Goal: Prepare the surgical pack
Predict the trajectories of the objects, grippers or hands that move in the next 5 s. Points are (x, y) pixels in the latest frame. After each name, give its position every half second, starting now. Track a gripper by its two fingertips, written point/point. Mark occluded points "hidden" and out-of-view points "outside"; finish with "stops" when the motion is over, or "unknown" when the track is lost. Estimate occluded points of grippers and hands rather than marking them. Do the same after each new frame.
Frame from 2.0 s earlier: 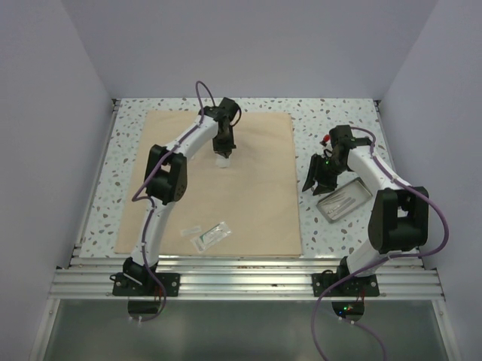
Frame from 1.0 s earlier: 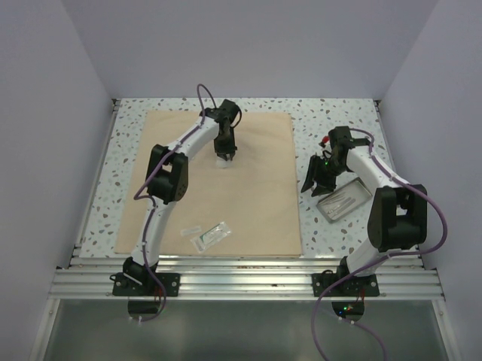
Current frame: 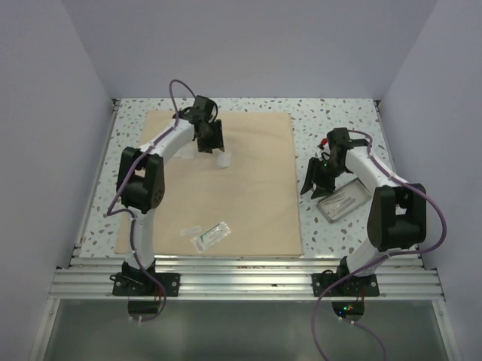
white gauze pad: (224, 159) (224, 159) (224, 159) (224, 159) (224, 159) (224, 159) (224, 159) (224, 160) (225, 161) (232, 158) (248, 170)
robot's left gripper: (213, 152)/(223, 150) (211, 165)/(220, 162) (215, 162)/(223, 158) (217, 165)/(224, 162) (215, 163)/(222, 160) (216, 156)/(223, 153) (217, 159)/(223, 156) (221, 159)/(225, 157) (223, 159)/(223, 159) (229, 155)/(229, 155) (247, 166)/(247, 166)
robot's right gripper: (302, 194)/(311, 197) (301, 195)/(310, 199) (300, 195)/(310, 199) (300, 195)/(310, 199) (300, 195)/(310, 198) (299, 195)/(309, 199) (299, 196)/(309, 199) (299, 196)/(309, 200) (298, 196)/(309, 199) (265, 175)/(278, 181) (248, 162)/(256, 169)

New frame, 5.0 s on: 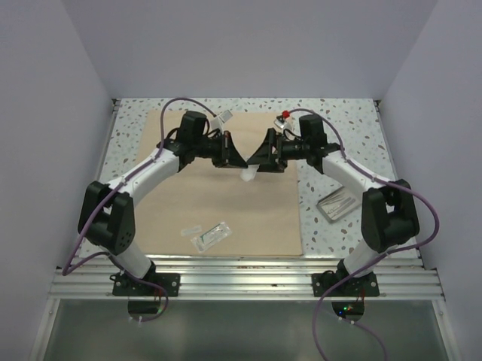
white gauze pad: (249, 171) (250, 170) (266, 173) (332, 176) (345, 192) (348, 194) (355, 196) (361, 199) stops
robot's left gripper: (247, 166)/(247, 166) (248, 164)/(248, 164) (230, 162)/(241, 160) (209, 169)/(222, 167) (208, 172)/(220, 170) (206, 173)/(219, 170) (206, 172)/(219, 169) (206, 172)/(218, 169) (193, 156)/(206, 153) (184, 143)/(192, 143) (192, 152)/(201, 153)
robot's right gripper: (247, 163)/(256, 170) (249, 166)/(251, 169) (261, 172)/(261, 173) (334, 177)/(334, 177) (346, 190)/(346, 191) (351, 192)/(351, 192) (358, 190)/(361, 194) (363, 188)/(373, 199) (318, 172)/(330, 179) (292, 183)/(304, 188) (291, 187)/(303, 191)

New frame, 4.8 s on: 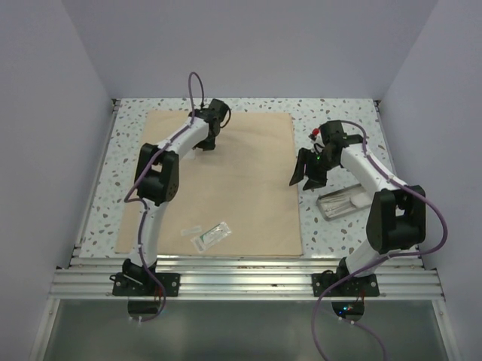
robot's left gripper: (194, 148)/(202, 149) (190, 153)/(198, 154) (188, 153)/(194, 154) (191, 153)/(193, 154) (187, 147)/(187, 147) (167, 140)/(167, 140) (172, 145)/(172, 145) (174, 150)/(174, 150) (177, 152)/(177, 152) (175, 152)/(180, 153) (174, 142)/(183, 143)
robot's right gripper: (291, 184)/(303, 188) (291, 189)/(303, 193) (291, 191)/(303, 195) (291, 190)/(303, 195) (290, 190)/(302, 195) (290, 191)/(302, 196) (289, 192)/(302, 197) stops

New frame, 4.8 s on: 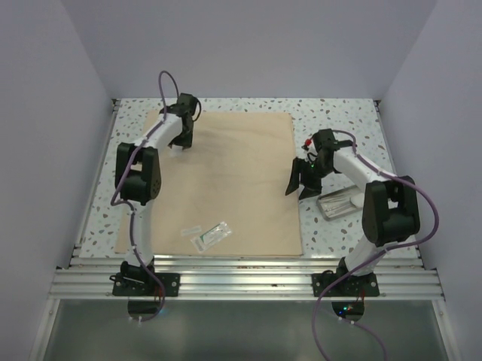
white gauze pad: (176, 150) (176, 150) (176, 150) (176, 150) (176, 150) (177, 150) (178, 151) (182, 153) (205, 152) (225, 156) (230, 163)
robot's left gripper: (172, 147)/(182, 148) (178, 143)/(178, 143) (180, 153)/(180, 153) (170, 147)/(178, 146) (164, 153)/(170, 150) (170, 153)/(176, 149) (175, 152)/(178, 150) (178, 151)/(178, 151) (212, 153)/(212, 153) (227, 158)/(227, 158) (229, 164)/(229, 164)
robot's right gripper: (287, 194)/(299, 198) (286, 194)/(299, 198) (286, 195)/(299, 199) (286, 195)/(299, 199) (285, 196)/(298, 200) (284, 197)/(297, 201) (283, 197)/(296, 201) (280, 189)/(293, 193) (247, 167)/(259, 174) (231, 160)/(239, 169) (232, 161)/(237, 168)

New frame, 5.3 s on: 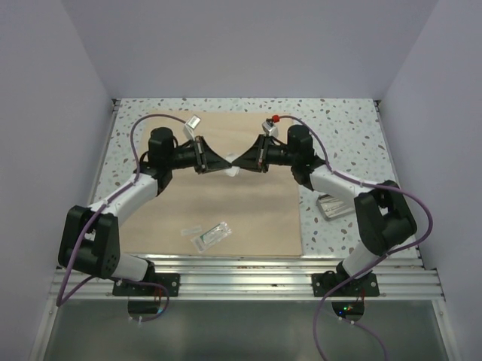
white gauze pad: (232, 165) (278, 168) (346, 194) (350, 192) (354, 190) (353, 193) (338, 202) (334, 205) stops
robot's left gripper: (231, 165)/(231, 165) (207, 169)/(219, 166) (201, 178)/(213, 175) (200, 177)/(212, 174) (201, 181)/(213, 177) (202, 181)/(214, 178) (202, 182)/(214, 178) (202, 182)/(214, 179) (201, 182)/(213, 178) (197, 183)/(209, 179) (191, 196)/(203, 194)
robot's right gripper: (232, 164)/(233, 164) (285, 158)/(285, 159) (348, 192)/(348, 192) (351, 191)/(351, 191) (358, 186)/(358, 186) (358, 189)/(358, 189) (346, 197)/(346, 197) (333, 198)/(333, 198) (336, 203)/(339, 208) (344, 190)/(353, 200) (271, 185)/(283, 188)

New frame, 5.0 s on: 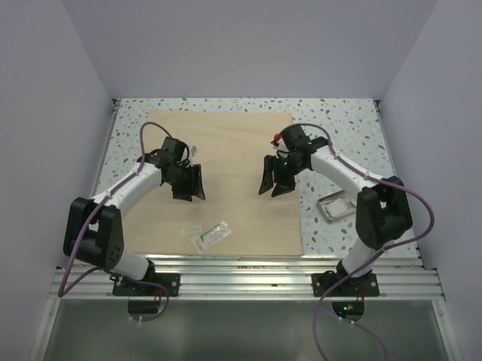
clear packet with green print: (212, 236) (212, 236) (213, 238) (221, 240) (222, 240) (224, 237) (230, 230) (261, 219) (314, 206) (334, 205) (336, 203)
small clear strip packet: (191, 231) (191, 231) (193, 232) (199, 235) stops
robot's left gripper: (193, 199)/(204, 198) (205, 219)/(220, 219) (214, 229)/(227, 232) (221, 231)/(224, 232) (222, 230)/(222, 230) (222, 230)/(222, 230) (216, 224)/(222, 226) (201, 199)/(217, 202) stops
robot's right gripper: (261, 192)/(272, 195) (248, 209)/(259, 210) (251, 216)/(262, 218) (250, 215)/(261, 218) (243, 224)/(252, 228) (236, 229)/(241, 231) (234, 231)/(234, 231) (278, 197)/(278, 197) (329, 205)/(329, 205) (350, 206)/(350, 206) (356, 200)/(356, 200)

